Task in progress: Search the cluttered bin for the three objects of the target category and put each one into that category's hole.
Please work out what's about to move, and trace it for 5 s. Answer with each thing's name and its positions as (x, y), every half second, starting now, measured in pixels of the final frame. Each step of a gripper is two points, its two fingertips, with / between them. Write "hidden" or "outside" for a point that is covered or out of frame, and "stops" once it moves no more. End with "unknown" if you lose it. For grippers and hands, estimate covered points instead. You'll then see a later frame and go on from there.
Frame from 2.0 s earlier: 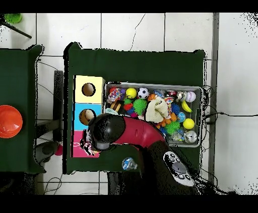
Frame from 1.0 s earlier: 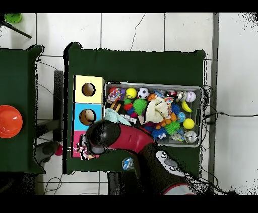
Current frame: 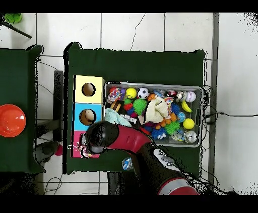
gripper: (88, 142)/(89, 142) (84, 141)/(92, 142) (84, 141)/(92, 141) (82, 141)/(90, 141) (85, 139)/(93, 138) (91, 133)/(99, 131) (95, 131)/(103, 129) (93, 139)/(103, 137) (91, 144)/(101, 142) (93, 144)/(102, 143) (98, 146)/(107, 144)

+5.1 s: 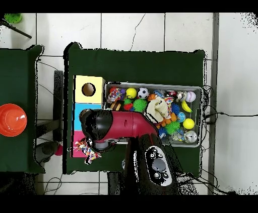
gripper: (98, 145)/(107, 144) (96, 146)/(105, 145) (93, 148)/(102, 147) (93, 150)/(102, 150) (93, 154)/(102, 153) (93, 156)/(102, 156) (91, 156)/(100, 156) (95, 155)/(95, 155) (95, 153)/(95, 153) (105, 141)/(105, 141) (109, 128)/(109, 128)

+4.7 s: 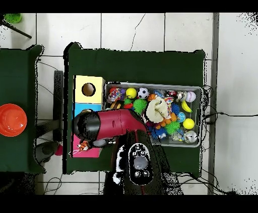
gripper: (107, 135)/(107, 135) (110, 126)/(110, 126) (109, 127)/(109, 127) (93, 126)/(93, 126) (76, 128)/(76, 128) (82, 130)/(82, 130) (89, 134)/(89, 134) (91, 136)/(91, 136) (90, 141)/(90, 141) (89, 142)/(89, 142) (87, 144)/(87, 144)

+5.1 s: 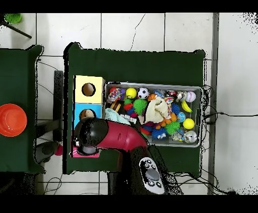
multicolored patterned cloth: hidden hidden hidden hidden hidden (88, 152) (83, 151) (93, 119) (108, 96) (125, 91) (139, 93)
gripper: (87, 144)/(87, 144) (88, 142)/(88, 142) (90, 141)/(90, 141) (91, 141)/(91, 141) (91, 141)/(91, 141) (83, 154)/(83, 154) (80, 151)/(80, 151) (97, 126)/(97, 126) (109, 99)/(109, 99) (128, 96)/(128, 96) (144, 98)/(144, 98)

